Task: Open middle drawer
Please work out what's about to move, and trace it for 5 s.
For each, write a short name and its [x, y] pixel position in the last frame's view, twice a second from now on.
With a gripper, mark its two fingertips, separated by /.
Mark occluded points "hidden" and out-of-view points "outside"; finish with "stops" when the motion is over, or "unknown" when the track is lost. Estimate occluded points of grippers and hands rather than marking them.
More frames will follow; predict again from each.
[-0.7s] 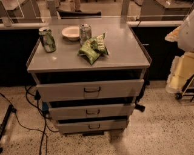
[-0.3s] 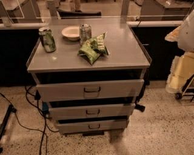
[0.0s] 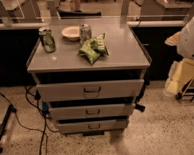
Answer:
robot gripper with yellow fingers: [166, 42]/[168, 95] [159, 54]/[158, 105] [149, 70]/[148, 116] [139, 82]/[139, 125] [135, 88]/[135, 129] [133, 91]/[134, 132] [129, 97]/[130, 136] [125, 103]/[126, 138] [121, 108]/[122, 140] [121, 109]/[123, 141] [120, 106]/[122, 138]

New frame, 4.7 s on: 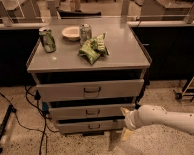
gray drawer with black handle: [92, 111] [92, 111] [92, 111] [92, 111] [92, 111] [92, 111] [92, 111] [92, 111] [92, 112] [92, 113] [92, 115]
robot gripper with yellow fingers: [121, 108]/[123, 140] [120, 106]/[122, 137] [119, 103]/[121, 133] [118, 101]/[119, 130] [117, 100]/[119, 127] [115, 100]/[117, 127] [115, 100]/[117, 127] [115, 100]/[117, 127] [115, 101]/[117, 128] [118, 103]/[119, 130] [119, 105]/[121, 131]

